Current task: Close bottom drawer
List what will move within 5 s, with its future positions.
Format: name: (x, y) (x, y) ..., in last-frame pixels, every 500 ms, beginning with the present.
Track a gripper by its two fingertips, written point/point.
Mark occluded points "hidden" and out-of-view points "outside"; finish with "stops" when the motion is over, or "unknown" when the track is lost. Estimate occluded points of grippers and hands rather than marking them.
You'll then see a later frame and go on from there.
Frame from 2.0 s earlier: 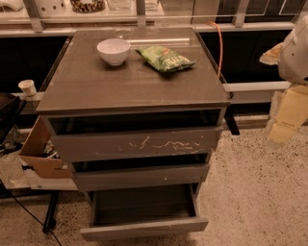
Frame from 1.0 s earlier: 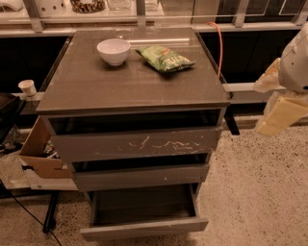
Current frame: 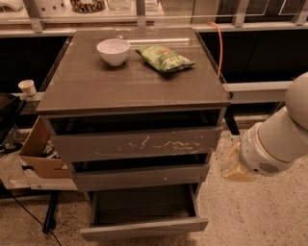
robot gripper with yellow fingers: (222, 168)/(225, 177) (221, 172)/(223, 181) (218, 185)/(220, 194) (210, 199)/(212, 207) (203, 213)/(204, 220) (192, 221)/(194, 227) (182, 228)/(183, 234) (180, 235)/(182, 240) (177, 239)/(179, 244) (174, 243)/(176, 244) (170, 244)/(172, 244)

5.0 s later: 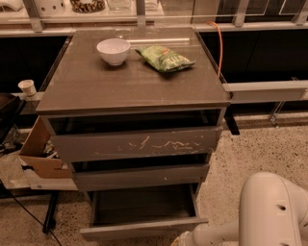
gray wooden drawer: (144, 213) (144, 213) (144, 213) (144, 213) (144, 213) (144, 213) (144, 213) (144, 212) (144, 210) (144, 208) (144, 206)
robot gripper with yellow fingers: (170, 244)/(172, 244) (169, 244)/(171, 244) (168, 244)/(169, 244) (167, 242)/(168, 244) (166, 240)/(167, 244) (166, 238)/(166, 243) (168, 234)/(169, 239) (167, 231)/(168, 235) (166, 227)/(166, 232) (164, 224)/(164, 228) (162, 220)/(162, 224)

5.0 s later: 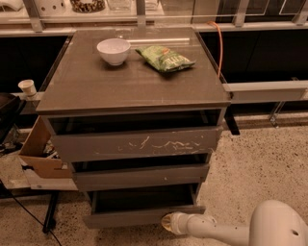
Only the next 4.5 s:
gray wooden drawer: (144, 206) (144, 203) (144, 201) (144, 200) (143, 198) stops
robot gripper with yellow fingers: (162, 220)/(162, 224) (158, 213)/(159, 218) (157, 209)/(157, 214) (156, 208)/(157, 213) (156, 207)/(156, 211) (155, 204)/(156, 209) (155, 203)/(155, 208) (158, 209)/(159, 214) (161, 215)/(162, 220) (163, 219)/(164, 224)

